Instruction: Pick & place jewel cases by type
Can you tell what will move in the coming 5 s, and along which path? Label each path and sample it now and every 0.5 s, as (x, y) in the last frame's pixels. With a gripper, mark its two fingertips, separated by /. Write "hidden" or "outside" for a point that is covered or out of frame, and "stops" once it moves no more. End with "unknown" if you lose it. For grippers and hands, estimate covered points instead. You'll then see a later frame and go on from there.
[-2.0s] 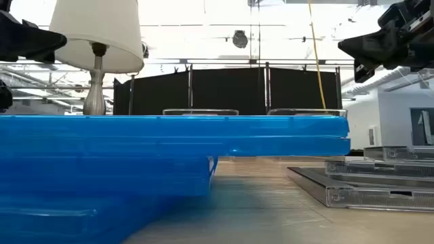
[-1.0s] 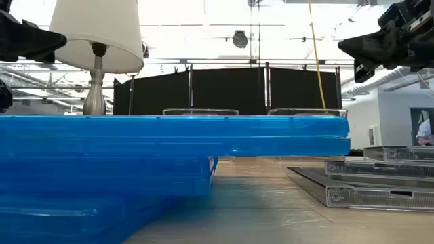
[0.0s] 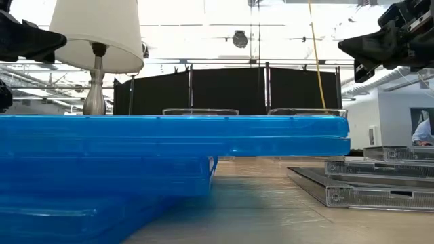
left gripper: (66, 39)/(65, 43) (66, 39)/(65, 43) (66, 39)/(65, 43) (66, 39)/(65, 43) (66, 39)/(65, 43) (66, 39)/(65, 43) (65, 37)/(64, 41) (85, 28)/(83, 32) (141, 8)/(139, 12) (263, 9)/(261, 14) (335, 28)/(332, 34)
right gripper: (338, 44)/(340, 47) (338, 44)/(340, 47) (338, 44)/(340, 47) (338, 44)/(340, 47) (338, 44)/(340, 47) (338, 44)/(340, 47) (338, 44)/(340, 47) (339, 42)/(339, 47) (343, 38)/(341, 48) (348, 39)/(354, 59) (347, 52)/(357, 66)

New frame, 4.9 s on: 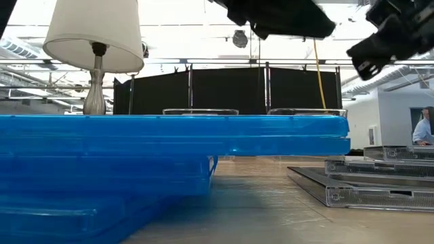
left gripper: (334, 26)/(331, 31) (338, 39)/(335, 45) (352, 47)/(347, 53) (392, 41)/(388, 46) (398, 50)/(393, 57) (397, 65)/(392, 71) (401, 94)/(396, 101) (420, 118)/(415, 125) (433, 133)/(427, 140) (430, 141)/(424, 148) (427, 157)/(419, 165)

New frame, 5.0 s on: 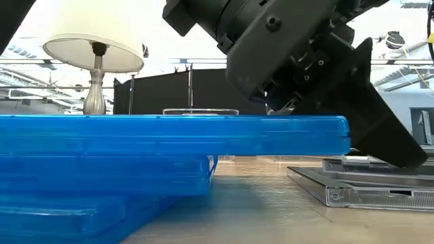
clear CD jewel case with black tray: (409, 152) (411, 152) (411, 152) (408, 152) (406, 152) (406, 143) (406, 122) (391, 82) (373, 38) (339, 15) (310, 40)
left gripper: (427, 157)/(419, 165) (427, 151)/(420, 158) (430, 145)/(424, 153) (433, 140)/(430, 148) (433, 141)/(433, 149) (433, 120)/(433, 128) (433, 62)/(433, 69) outside outside (156, 23)/(153, 27) (155, 41)/(152, 45)

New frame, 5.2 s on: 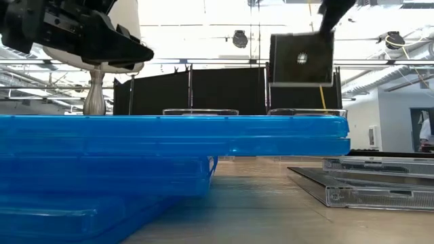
clear CD jewel case with black tray: (302, 60) (292, 92) (280, 106) (289, 111) (289, 124) (291, 133) (288, 137) (285, 138) stops
left gripper: (154, 54)/(151, 58) (154, 63)/(151, 67) (155, 73)/(152, 77) (153, 77)/(150, 81) (152, 79)/(149, 83) (152, 79)/(149, 83) (152, 79)/(149, 83) (154, 81)/(151, 84) (161, 68)/(159, 73) (133, 81)/(133, 82) (104, 93)/(107, 91)
right gripper: (321, 35)/(324, 37) (309, 73)/(311, 74) (300, 93)/(302, 95) (309, 94)/(311, 96) (312, 108)/(315, 110) (311, 118)/(314, 120) (298, 122)/(316, 125) (298, 106)/(314, 110) (300, 37)/(304, 39) (282, 41)/(292, 46) (265, 45)/(280, 52)

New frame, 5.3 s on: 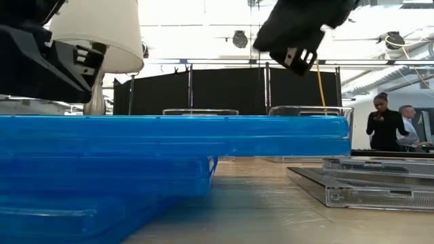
blue translucent Blu-ray case: (170, 136) (170, 136) (170, 136) (170, 136) (170, 136) (174, 135) (179, 135) (216, 133) (233, 130) (225, 93) (218, 47)
blue translucent Blu-ray case: (102, 176) (102, 176) (102, 176) (102, 176) (102, 176) (102, 176) (102, 176) (111, 177) (115, 175) (110, 166) (108, 164)
left gripper: (87, 101)/(91, 97) (88, 90)/(93, 85) (90, 85)/(97, 79) (91, 91)/(99, 85) (84, 99)/(94, 95) (77, 111)/(87, 107) (72, 126)/(85, 122) (81, 149)/(98, 143) (85, 156)/(102, 149) (84, 147)/(100, 141) (84, 145)/(99, 139)
right gripper: (254, 47)/(273, 56) (270, 88)/(282, 99) (269, 103)/(279, 126) (250, 97)/(262, 133) (244, 116)/(257, 148) (241, 121)/(253, 156) (240, 124)/(250, 161) (236, 123)/(243, 157) (228, 95)/(235, 116) (225, 32)/(231, 42) (236, 4)/(240, 7)

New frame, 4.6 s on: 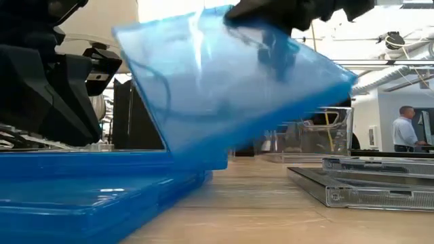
blue translucent Blu-ray case: (224, 81) (217, 38) (216, 46) (205, 99) (203, 111) (198, 125) (190, 134) (188, 134) (195, 133) (200, 132) (195, 138)
left gripper: (84, 145)/(99, 139) (84, 145)/(99, 139) (87, 144)/(101, 138) (85, 147)/(100, 141) (82, 152)/(97, 146) (82, 152)/(97, 146) (81, 153)/(96, 146) (81, 153)/(96, 146) (81, 153)/(96, 146) (84, 153)/(99, 146) (94, 152)/(107, 146)
right gripper: (226, 18)/(231, 26) (239, 0)/(243, 3) (230, 21)/(233, 25) (212, 75)/(214, 77) (210, 89)/(213, 91) (207, 102)/(218, 107) (208, 106)/(225, 122) (207, 106)/(225, 122) (215, 106)/(228, 120) (219, 106)/(229, 120) (217, 111)/(227, 123)

